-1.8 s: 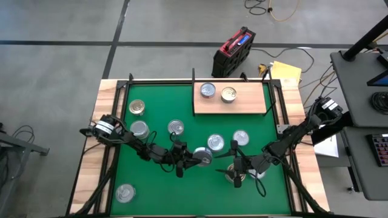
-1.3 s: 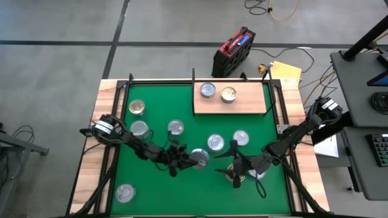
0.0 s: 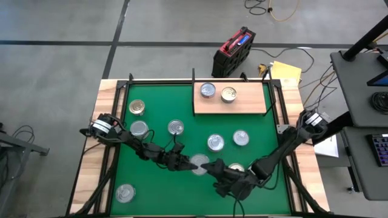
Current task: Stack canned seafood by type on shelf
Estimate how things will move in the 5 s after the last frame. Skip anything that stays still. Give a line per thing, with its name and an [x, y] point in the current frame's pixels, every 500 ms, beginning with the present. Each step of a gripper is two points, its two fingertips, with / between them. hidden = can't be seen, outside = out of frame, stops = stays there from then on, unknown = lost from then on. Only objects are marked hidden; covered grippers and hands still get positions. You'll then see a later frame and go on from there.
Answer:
blue-labelled silver can: [199, 164] [211, 146] [223, 129] [236, 113] [243, 108] [245, 108] [248, 107] hidden hidden hidden hidden
robot's left gripper: [199, 167]/[197, 168] [199, 168]/[196, 170] [200, 158]/[196, 164] [187, 140]/[186, 148] [183, 129]/[184, 137] [187, 134]/[188, 143] [186, 131]/[187, 140] [185, 127]/[187, 136] stops
robot's right gripper: [205, 170]/[202, 166] [204, 167]/[202, 166] [218, 145]/[218, 142] [238, 115]/[240, 110] [240, 112]/[243, 108] [244, 113]/[247, 109] [247, 108]/[250, 104] [251, 109]/[253, 104] [249, 104]/[250, 100] [248, 106]/[250, 100] [248, 108]/[250, 98]

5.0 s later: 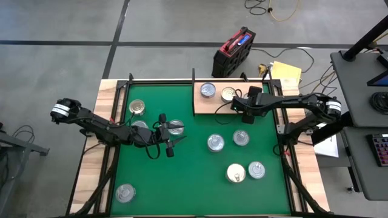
robot's left gripper: [184, 127]/[186, 136] [184, 127]/[186, 136] [184, 128]/[186, 136] [184, 128]/[186, 136] [184, 128]/[186, 136] [186, 139]/[187, 147] [194, 158]/[194, 167] [200, 165]/[199, 173] [200, 165]/[200, 173] [200, 164]/[200, 173] [196, 165]/[197, 173]
robot's right gripper: [248, 108]/[250, 98] [246, 103]/[250, 97] [250, 97]/[250, 97] [247, 97]/[247, 97] [247, 93]/[247, 93] [243, 91]/[243, 91] [230, 111]/[230, 111] [229, 121]/[229, 121] stops

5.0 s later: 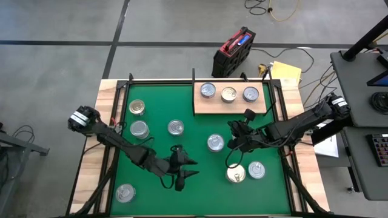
robot's left gripper: [196, 165]/[197, 173] [157, 163]/[161, 170] [140, 177]/[144, 183] [127, 181]/[133, 186] [127, 185]/[132, 190] [128, 186]/[133, 191] [127, 188]/[133, 193] [130, 191]/[135, 196] [129, 193]/[131, 195] [129, 193]/[129, 193] [139, 190]/[139, 190]

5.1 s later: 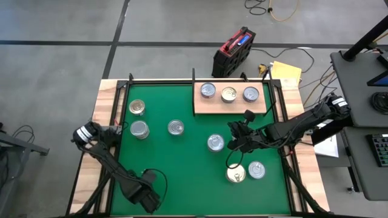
robot's left gripper: [143, 188]/[143, 188] [150, 182]/[150, 182] [158, 185]/[158, 185] [157, 186]/[157, 186] [155, 175]/[155, 175] [159, 154]/[159, 154] [147, 136]/[147, 136] [140, 127]/[140, 127] [143, 129]/[143, 129] [144, 130]/[144, 130] [148, 131]/[148, 131]

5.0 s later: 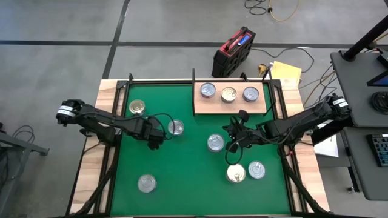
robot's left gripper: [148, 131]/[148, 131] [152, 134]/[152, 134] [143, 126]/[143, 126] [142, 129]/[142, 129] [146, 131]/[146, 131] [152, 137]/[152, 137] [155, 139]/[155, 139] [156, 145]/[156, 145] [155, 143]/[155, 143] [157, 145]/[157, 145] [162, 151]/[162, 151]

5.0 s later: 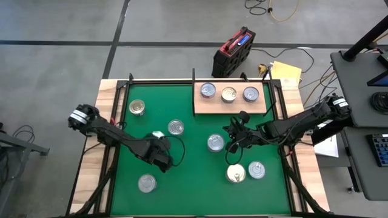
silver can: [157, 139] [159, 126] [159, 124] hidden hidden hidden hidden [169, 144] [170, 146] [170, 146] hidden
gold-lidded can: hidden [156, 142] [156, 142] [156, 142] [156, 142] [156, 142] [155, 146] [153, 149] [152, 150] [152, 150] hidden
robot's left gripper: [162, 151]/[162, 151] [162, 152]/[162, 152] [161, 141]/[161, 141] [158, 128]/[158, 128] [163, 125]/[163, 125] [167, 129]/[167, 129] [166, 137]/[166, 137] [166, 147]/[166, 147] [172, 156]/[172, 156] [171, 147]/[171, 147] [180, 156]/[180, 156]
robot's right gripper: [223, 128]/[223, 128] [223, 128]/[223, 128] [216, 128]/[216, 128] [210, 123]/[210, 123] [215, 123]/[215, 123] [215, 123]/[215, 123] [215, 124]/[216, 124] [216, 124]/[216, 124] [216, 125]/[216, 125] [217, 131]/[217, 131] [217, 133]/[217, 133]

